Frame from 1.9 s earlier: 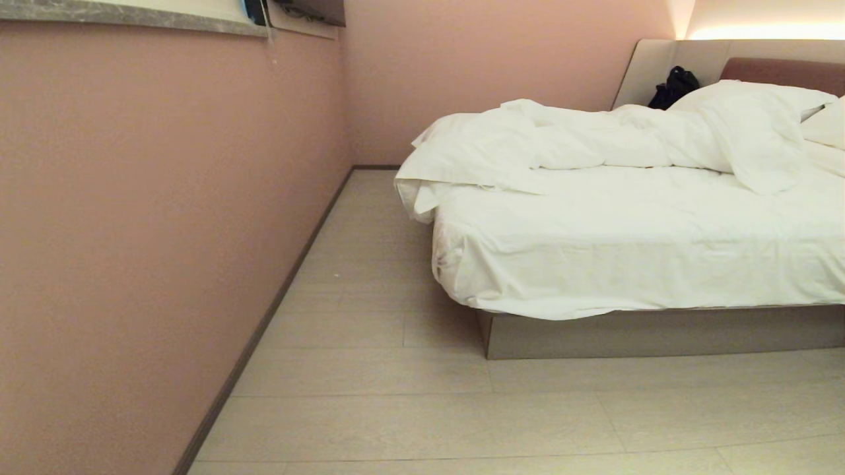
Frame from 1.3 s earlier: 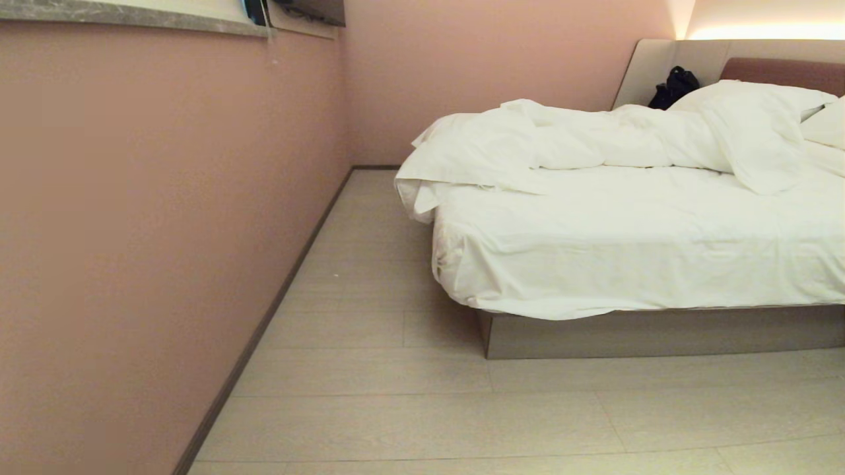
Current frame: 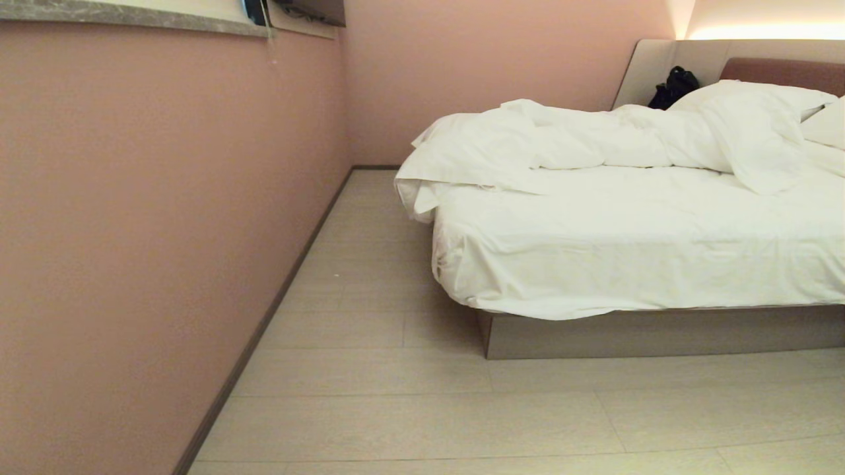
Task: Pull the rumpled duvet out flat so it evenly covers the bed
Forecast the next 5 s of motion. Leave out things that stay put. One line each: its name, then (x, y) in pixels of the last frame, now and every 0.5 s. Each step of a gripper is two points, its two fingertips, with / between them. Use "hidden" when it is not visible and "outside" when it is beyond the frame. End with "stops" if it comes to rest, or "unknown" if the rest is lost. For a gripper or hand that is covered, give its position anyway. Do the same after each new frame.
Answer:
white duvet: (594, 145) (594, 145) (600, 149) (608, 154) (615, 162) (621, 170) (623, 173) (623, 173) (603, 173) (575, 173) (549, 174)

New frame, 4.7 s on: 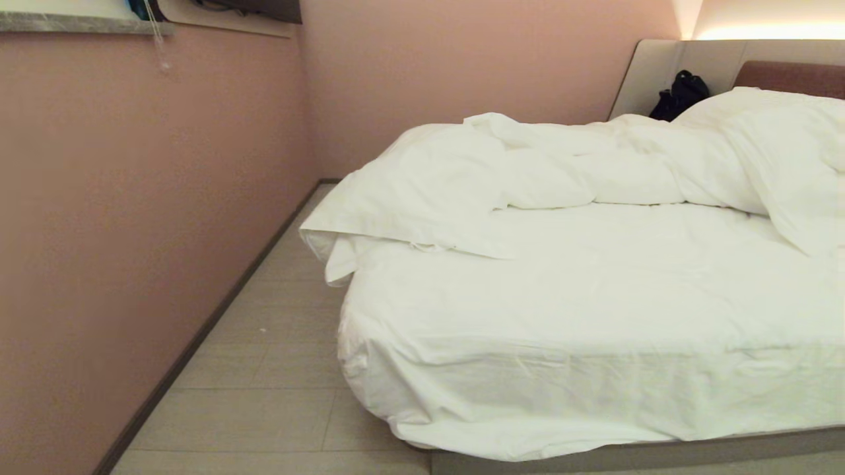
white duvet: (562, 173) (537, 174) (512, 175) (480, 175) (447, 175) (439, 176) (436, 176) (432, 177) (431, 180) stops

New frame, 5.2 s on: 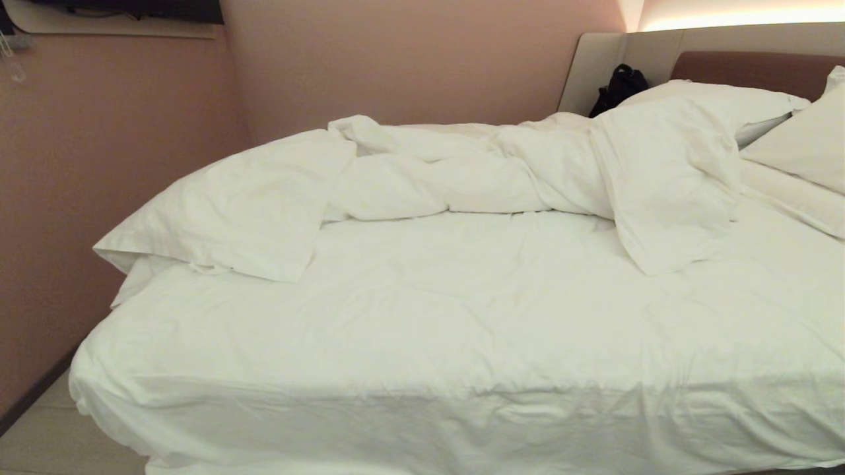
robot's left gripper: outside outside outside outside (31, 447)/(34, 447) (124, 334)/(126, 334) (193, 270)/(195, 270) (241, 248)/(243, 247) (268, 245)/(270, 245) (281, 252)/(282, 252) (288, 255)/(290, 255)

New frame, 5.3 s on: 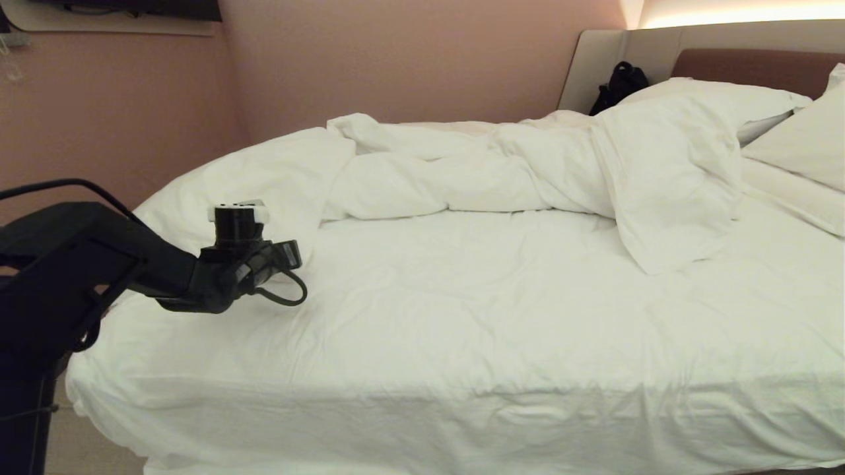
robot's left gripper: (291, 254)/(293, 254) (292, 258)/(294, 257) (280, 257)/(306, 252) (280, 259)/(323, 251) (278, 259)/(327, 249) (272, 263)/(322, 250) (261, 265)/(312, 250) (265, 270)/(314, 256) (268, 274)/(316, 260) (281, 272)/(305, 265) (292, 269)/(294, 268)

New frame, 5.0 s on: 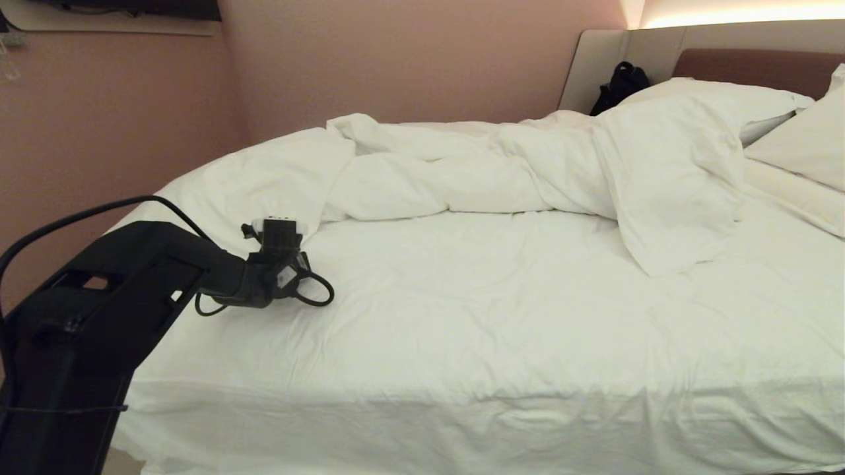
white duvet: (430, 185) (430, 183) (430, 182) (429, 181) (423, 180) (412, 179) (400, 178) (386, 177) (377, 177) stops
robot's left gripper: (292, 269)/(294, 268) (273, 252)/(275, 251) (250, 229)/(252, 228) (210, 197)/(213, 196) (154, 164)/(158, 163) (104, 141)/(107, 140) (26, 121)/(30, 119) outside outside outside outside

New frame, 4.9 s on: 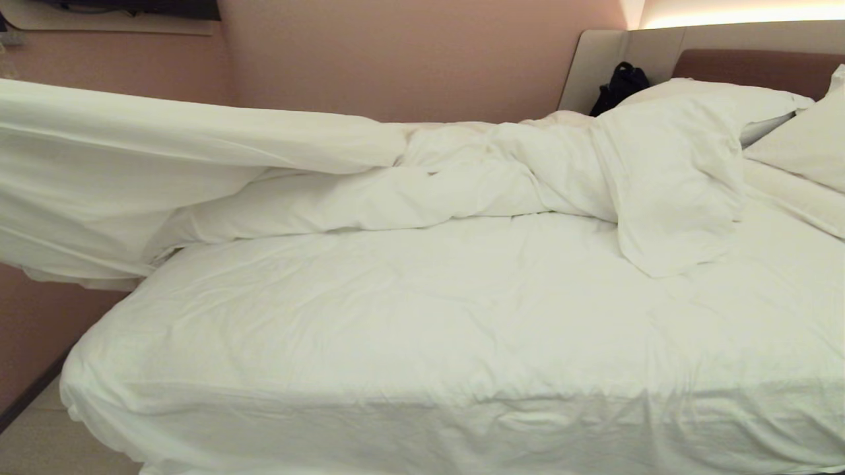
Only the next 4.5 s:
white duvet: (371, 178) (369, 179) (369, 181) (369, 183) (371, 186) (371, 188) (371, 190) (370, 197) (368, 206) (366, 214)

